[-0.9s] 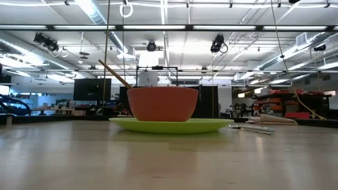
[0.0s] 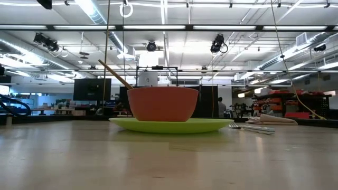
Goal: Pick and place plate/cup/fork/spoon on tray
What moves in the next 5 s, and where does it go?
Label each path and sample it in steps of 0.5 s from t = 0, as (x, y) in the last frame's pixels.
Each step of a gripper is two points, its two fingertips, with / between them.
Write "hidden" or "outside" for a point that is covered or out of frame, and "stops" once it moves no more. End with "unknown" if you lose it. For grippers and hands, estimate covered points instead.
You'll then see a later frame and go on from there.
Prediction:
robot's left gripper: outside outside outside (82, 16)/(81, 16) (83, 27)/(83, 26) (80, 36)/(80, 36) (79, 39)/(78, 38) stops
robot's right gripper: outside outside outside outside (307, 4)/(306, 4) (303, 19)/(302, 20) (303, 23)/(302, 23) stops

